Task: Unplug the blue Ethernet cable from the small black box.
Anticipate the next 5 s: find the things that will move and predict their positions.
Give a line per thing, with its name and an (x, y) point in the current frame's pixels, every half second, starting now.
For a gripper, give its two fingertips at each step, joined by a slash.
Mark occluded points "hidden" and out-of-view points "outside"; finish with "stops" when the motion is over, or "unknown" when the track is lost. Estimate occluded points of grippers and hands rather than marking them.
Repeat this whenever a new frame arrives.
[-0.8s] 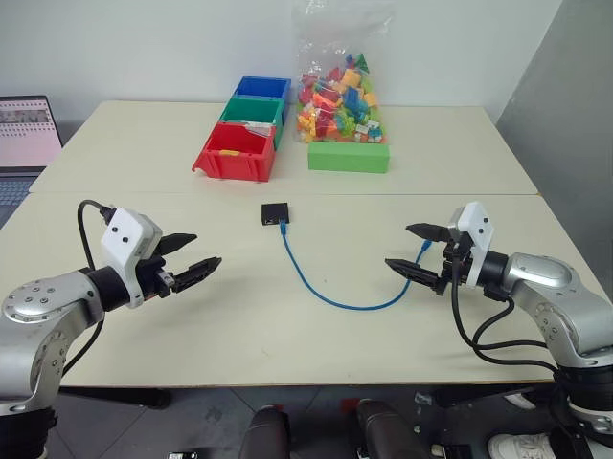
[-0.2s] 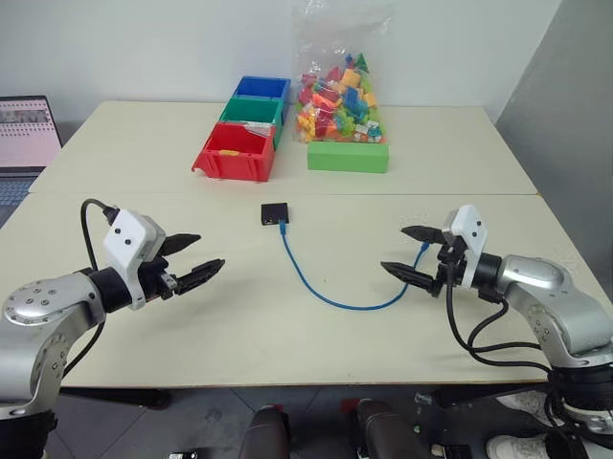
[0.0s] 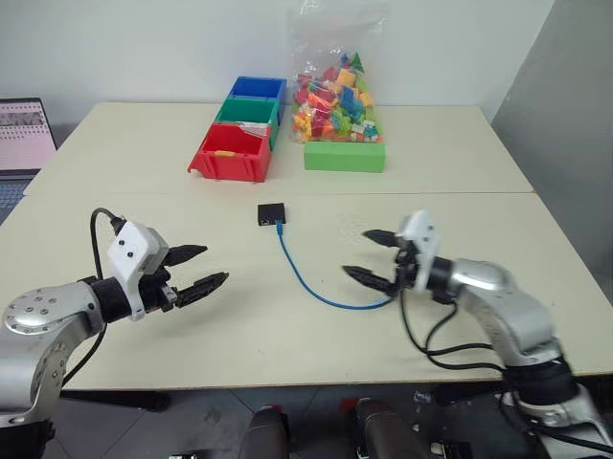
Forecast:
small black box: (275, 213) (275, 213) (275, 213) (272, 238) (303, 251) (322, 258) (322, 256) (295, 262) (277, 268) (277, 269) (272, 282)
blue Ethernet cable: (351, 281) (351, 281) (356, 281) (379, 286) (414, 285) (434, 284) (436, 282) (419, 272) (407, 266) (406, 267) (404, 273)
left gripper: (208, 248)/(229, 273) (197, 263)/(215, 291) (197, 260)/(216, 288) (211, 260)/(228, 288) (233, 274)/(247, 305) (249, 286)/(259, 318) (251, 279)/(263, 309) (265, 268)/(276, 288) (277, 267)/(285, 278) (281, 270)/(286, 275) (279, 281)/(283, 288)
right gripper: (362, 233)/(342, 267) (286, 232)/(265, 251) (291, 226)/(285, 230) (304, 249)/(298, 254) (335, 255)/(327, 269) (349, 257)/(340, 273) (344, 253)/(338, 263) (317, 250)/(317, 259) (299, 249)/(301, 260) (298, 250)/(300, 261) (305, 235)/(302, 274)

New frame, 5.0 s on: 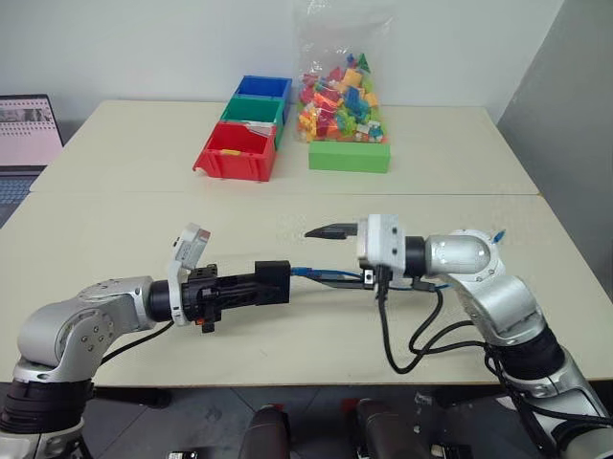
small black box: (272, 282) (274, 283) (274, 283) (274, 283) (274, 283) (272, 281) (264, 270) (253, 244) (228, 223) (193, 222) (191, 226)
blue Ethernet cable: (404, 273) (403, 273) (403, 273) (403, 273) (404, 273) (410, 273) (433, 273) (459, 272) stops
left gripper: (279, 281)/(283, 288) (281, 281)/(284, 290) (281, 282)/(284, 290) (281, 282)/(284, 290) (281, 282)/(284, 290) (278, 280)/(282, 288) (270, 269)/(275, 277) (256, 244)/(263, 250) (228, 224)/(238, 228) (188, 221)/(202, 226) (176, 231)/(209, 236)
right gripper: (305, 235)/(302, 274) (308, 265)/(304, 291) (304, 264)/(299, 287) (300, 262)/(295, 283) (297, 265)/(294, 279) (304, 271)/(303, 278) (346, 253)/(343, 259) (392, 208)/(378, 217) (371, 198)/(348, 221) (324, 215)/(308, 249) (323, 213)/(307, 248)

